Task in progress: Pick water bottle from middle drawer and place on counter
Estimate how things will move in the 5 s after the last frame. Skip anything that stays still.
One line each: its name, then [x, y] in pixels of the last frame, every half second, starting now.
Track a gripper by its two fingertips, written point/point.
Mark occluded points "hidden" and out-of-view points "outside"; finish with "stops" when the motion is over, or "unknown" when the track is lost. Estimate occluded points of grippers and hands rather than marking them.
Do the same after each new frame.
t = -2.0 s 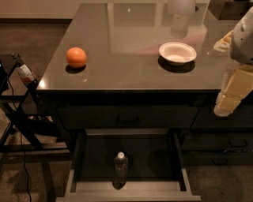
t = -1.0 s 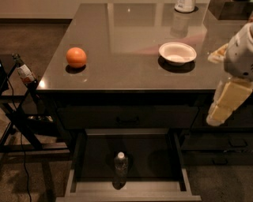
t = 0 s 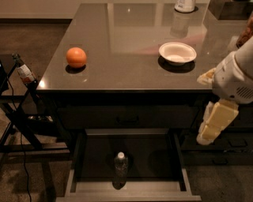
robot gripper: [203, 141]/[199, 80] [186, 164]/[184, 104] [176, 173]/[176, 115] [164, 177]/[166, 123] [151, 182]/[157, 131] [141, 187]/[149, 139] [135, 191]/[145, 146] [128, 189]/[141, 148] [123, 186]/[137, 149] [118, 183]/[134, 148] [114, 180]/[129, 146]

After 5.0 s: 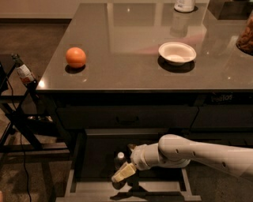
clear plastic water bottle: [121, 166] [121, 166] [121, 166] [121, 167] [121, 168] [120, 168] [119, 168] [118, 161] [120, 156] [122, 151] [125, 147]
robot gripper: [114, 180]/[129, 146] [111, 179]/[125, 148] [111, 176]/[123, 150] [112, 173]/[121, 152] [112, 169]/[119, 155] [112, 167]/[117, 156] [111, 165]/[116, 155] [110, 158]/[115, 148] [110, 153]/[115, 143] [112, 148]/[117, 138] [114, 143]/[119, 134]

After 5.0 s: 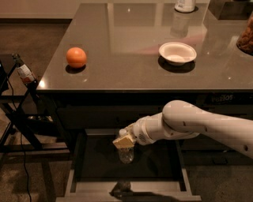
clear plastic water bottle: [125, 147] [125, 141] [127, 130] [127, 124] [126, 118] [128, 105] [128, 96] [131, 81] [134, 65] [127, 52] [126, 48]
robot gripper: [114, 143]/[119, 134] [113, 137]/[118, 128] [114, 126]/[119, 117] [113, 120]/[118, 111] [112, 114]/[118, 105] [112, 101]/[118, 92] [112, 92]/[118, 83] [114, 75]/[120, 67] [115, 59]/[121, 50] [111, 44]/[117, 37] [111, 39]/[117, 32]

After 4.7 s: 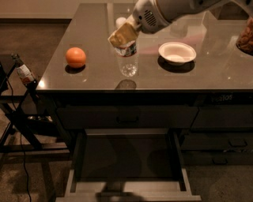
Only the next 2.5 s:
robot gripper: [109, 40]/[116, 32] [112, 39]/[118, 32] [113, 40]/[118, 33] [113, 41]/[118, 34] [113, 41]/[118, 34] [112, 44]/[122, 31]

